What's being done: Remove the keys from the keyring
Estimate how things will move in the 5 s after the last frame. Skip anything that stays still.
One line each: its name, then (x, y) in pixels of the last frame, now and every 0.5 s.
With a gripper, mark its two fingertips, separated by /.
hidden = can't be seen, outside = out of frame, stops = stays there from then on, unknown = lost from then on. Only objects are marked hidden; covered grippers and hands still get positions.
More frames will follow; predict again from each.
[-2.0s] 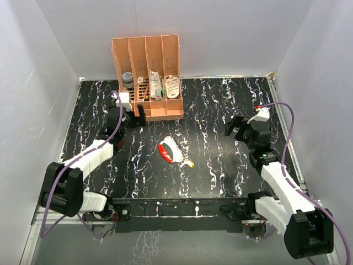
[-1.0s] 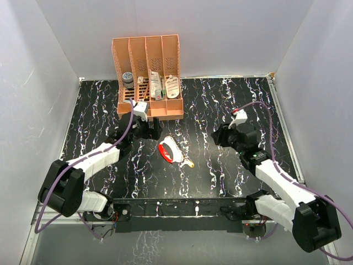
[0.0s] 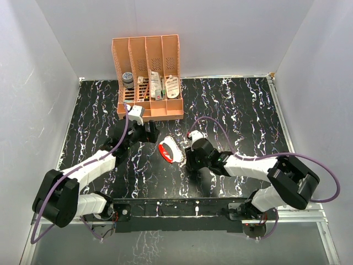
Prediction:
robot's right gripper: (187, 163)/(192, 161) (186, 159)/(193, 157) (183, 158)/(189, 156) (186, 161)/(191, 160) (187, 161)/(191, 160) (185, 161)/(189, 159) (184, 162)/(188, 160) (183, 158)/(186, 156) stops

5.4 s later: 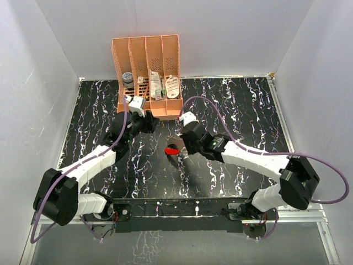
metal keyring holder with red handle: (175, 147) (182, 136) (189, 132) (188, 133) (186, 135) (184, 137) (183, 137) (184, 135) (181, 129) (176, 128) (176, 131)
robot's left gripper: (151, 117)/(159, 119) (168, 106)/(173, 111) (174, 114)/(175, 117) (174, 119)/(175, 122) (175, 118)/(176, 122) (178, 119)/(178, 121) (179, 121)/(179, 123) (180, 120)/(180, 122) (177, 114)/(178, 115) (176, 112)/(177, 114) (174, 110)/(174, 111)
robot's right gripper: (187, 145)/(188, 145) (186, 127)/(188, 126) (187, 116)/(188, 115) (185, 118)/(186, 116) (181, 120)/(182, 119) (179, 122)/(180, 121) (179, 122)/(180, 121) (180, 121)/(181, 119) (178, 118)/(181, 114) (191, 112)/(194, 110) (183, 126)/(189, 121)

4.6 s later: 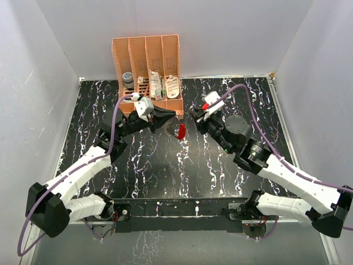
metal keyring holder with red handle: (175, 129) (176, 131) (176, 131) (175, 131) (175, 130) (171, 133) (177, 130) (184, 127) (186, 128) (186, 128) (182, 128)
robot's left gripper: (176, 112)/(176, 114) (174, 109)/(174, 111) (174, 110)/(175, 111) (174, 110)/(175, 112) (175, 111)/(175, 112) (175, 111)/(176, 112) (175, 112)/(176, 113) (174, 110)/(176, 114) (180, 104)/(183, 110) (183, 110)/(185, 117) (186, 110)/(187, 117)
robot's right gripper: (190, 111)/(194, 108) (181, 126)/(187, 121) (175, 124)/(182, 119) (174, 122)/(180, 117) (174, 118)/(180, 114) (173, 115)/(178, 111) (175, 114)/(176, 113) (185, 111)/(186, 110) stops

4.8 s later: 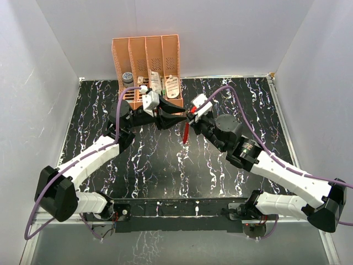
metal keyring holder with red handle: (185, 129) (178, 124) (179, 126) (177, 123) (182, 122) (181, 123) (172, 138) (181, 146) (176, 138) (176, 140) (181, 145)
robot's left gripper: (185, 110)/(187, 117) (186, 111)/(187, 114) (181, 107)/(182, 108) (174, 109)/(175, 110) (171, 109)/(174, 112) (173, 100)/(176, 106) (168, 103)/(172, 109) (169, 117)/(171, 122) (172, 119)/(175, 132) (175, 123)/(176, 138) (179, 123)/(179, 136)
robot's right gripper: (186, 112)/(187, 110) (185, 111)/(186, 110) (185, 111)/(186, 110) (187, 116)/(188, 115) (194, 108)/(196, 107) (186, 110)/(188, 109) (177, 129)/(179, 127) (185, 137)/(186, 135) (179, 137)/(180, 136) stops

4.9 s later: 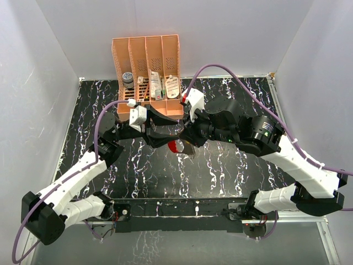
metal keyring holder with red handle: (181, 145) (179, 142) (179, 130) (176, 122) (176, 120) (176, 119) (176, 119) stops
key with yellow head: (187, 141) (187, 139) (184, 128) (181, 119) (180, 116) (180, 115) (180, 114) (180, 114) (179, 114) (177, 115) (175, 117)
robot's left gripper: (178, 123)/(179, 136) (184, 126)/(184, 138) (184, 125)/(185, 127) (178, 114)/(179, 115) (178, 112)/(178, 114) (178, 111)/(179, 113) stops
robot's right gripper: (180, 135)/(181, 134) (180, 133)/(182, 132) (181, 131)/(184, 127) (187, 130)/(192, 126) (187, 131)/(192, 127) (178, 126)/(183, 122) (177, 122)/(182, 118) (175, 119)/(183, 113) (175, 118)/(183, 112) (173, 119)/(180, 113) (173, 118)/(178, 113)

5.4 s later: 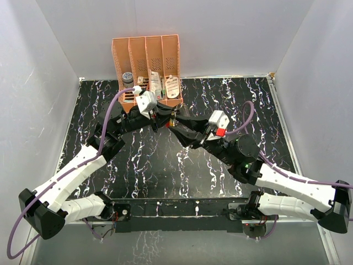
metal keyring holder with red handle: (178, 116) (178, 116) (177, 117) (177, 117) (178, 117) (178, 116) (179, 116) (179, 117) (175, 116) (171, 110) (172, 113)
key with yellow head: (173, 120) (174, 120) (174, 120) (176, 119) (176, 118) (176, 118) (176, 118) (176, 117) (178, 111) (181, 105) hidden
robot's left gripper: (180, 110)/(181, 112) (180, 110)/(181, 112) (180, 110)/(181, 112) (179, 111)/(180, 113) (181, 111)/(181, 113) (181, 110)/(181, 112) (182, 111)/(182, 113) (182, 111)/(182, 113) (177, 109)/(178, 111) (167, 100)/(170, 104) (161, 100)/(172, 110)
robot's right gripper: (169, 124)/(175, 116) (166, 126)/(172, 117) (175, 123)/(181, 116) (178, 119)/(186, 112) (177, 121)/(185, 112) (174, 122)/(180, 115) (171, 123)/(175, 118) (170, 121)/(172, 118) (180, 112)/(182, 111) (182, 110)/(183, 109) (190, 115)/(192, 114)

